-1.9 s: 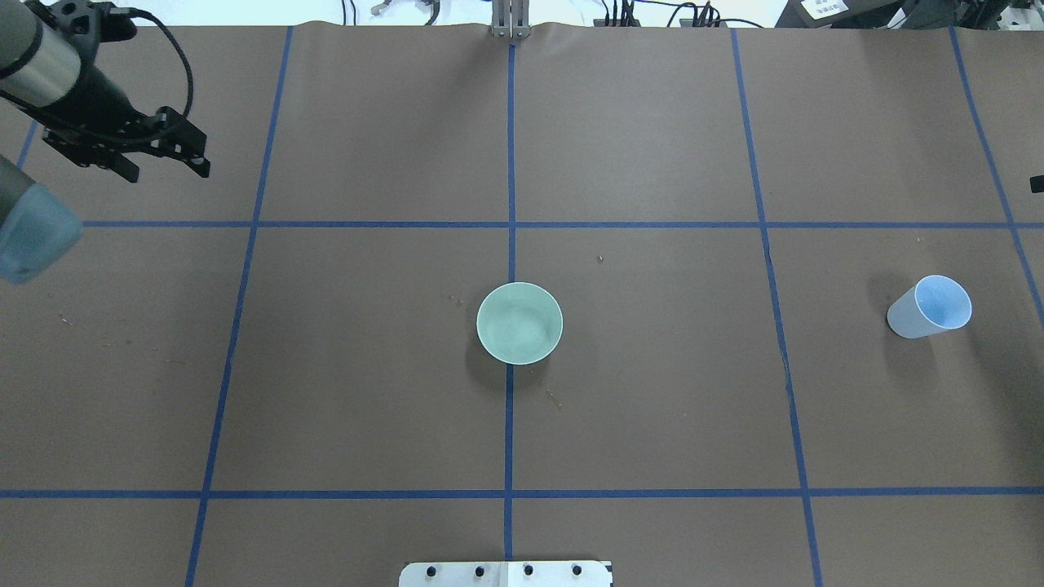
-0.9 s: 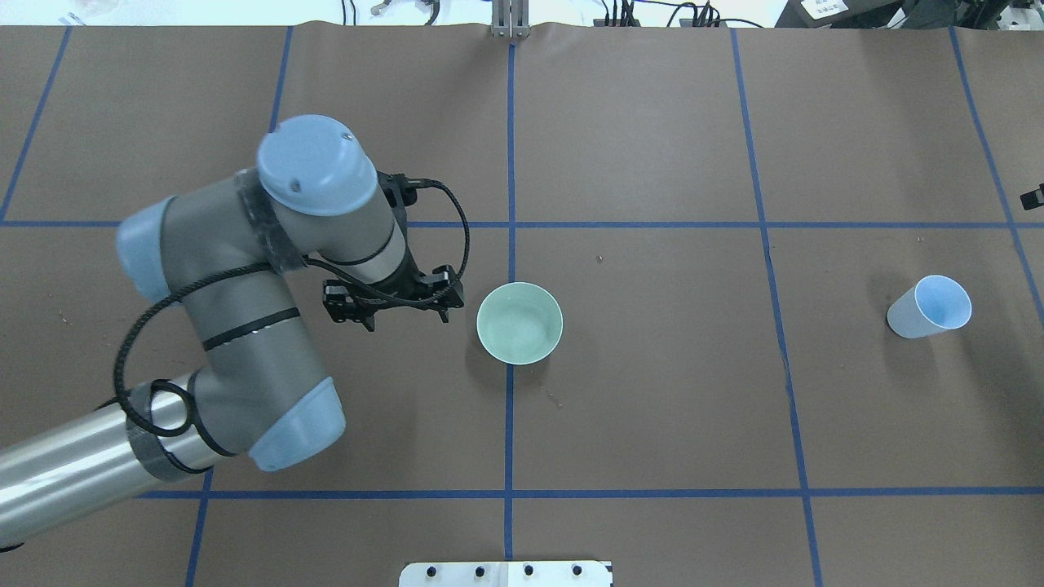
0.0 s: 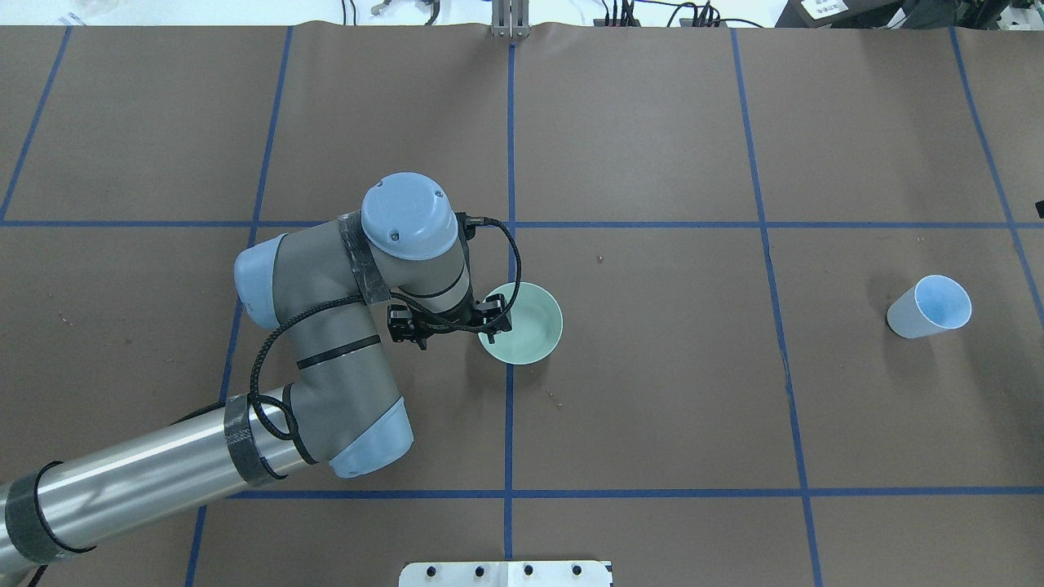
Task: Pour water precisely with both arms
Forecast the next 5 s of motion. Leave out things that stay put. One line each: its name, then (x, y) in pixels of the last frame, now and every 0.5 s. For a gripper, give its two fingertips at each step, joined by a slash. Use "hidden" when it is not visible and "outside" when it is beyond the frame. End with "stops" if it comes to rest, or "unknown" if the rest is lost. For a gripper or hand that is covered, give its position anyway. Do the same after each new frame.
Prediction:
pale green bowl: (519, 323) (519, 323) (519, 323) (520, 324) (521, 323) (515, 298) (468, 278) (332, 269) (196, 260) (118, 265) (94, 279)
robot's left gripper: (432, 340)/(490, 335) (448, 338)/(499, 333) (458, 336)/(500, 332) (479, 335)/(483, 335) (483, 330)/(484, 330) (482, 306)/(484, 306) (422, 269)/(424, 269) (282, 256)/(284, 256) (140, 254)/(142, 254) (71, 265)/(72, 265) (57, 279)/(58, 279)

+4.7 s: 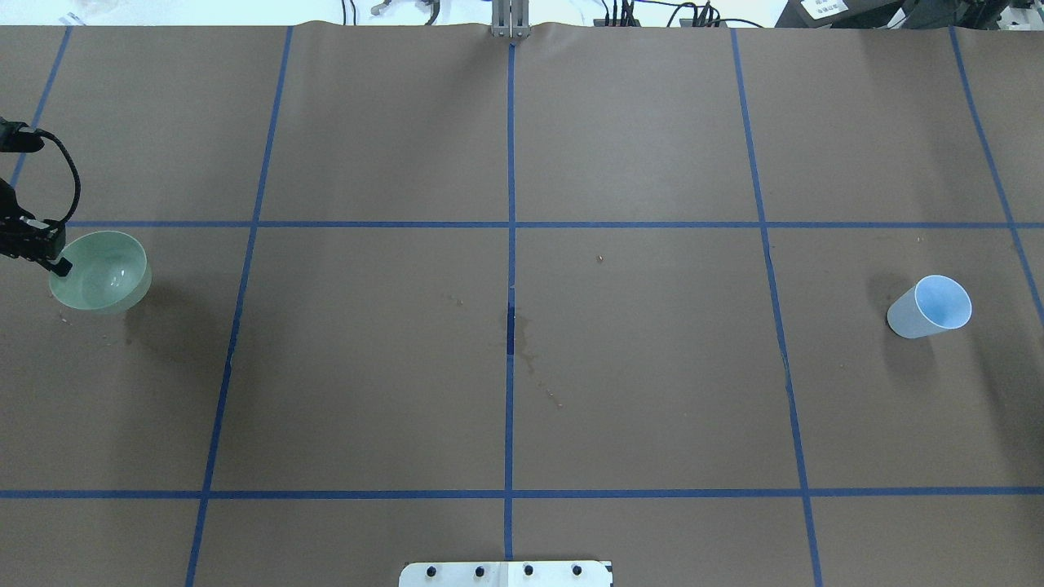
pale green bowl: (99, 272) (89, 286) (90, 294) stops
robot's left gripper: (61, 274)/(63, 274) (52, 284)/(54, 285) (46, 289)/(54, 289) (20, 268)/(60, 270) outside/(11, 214) outside outside outside outside outside outside

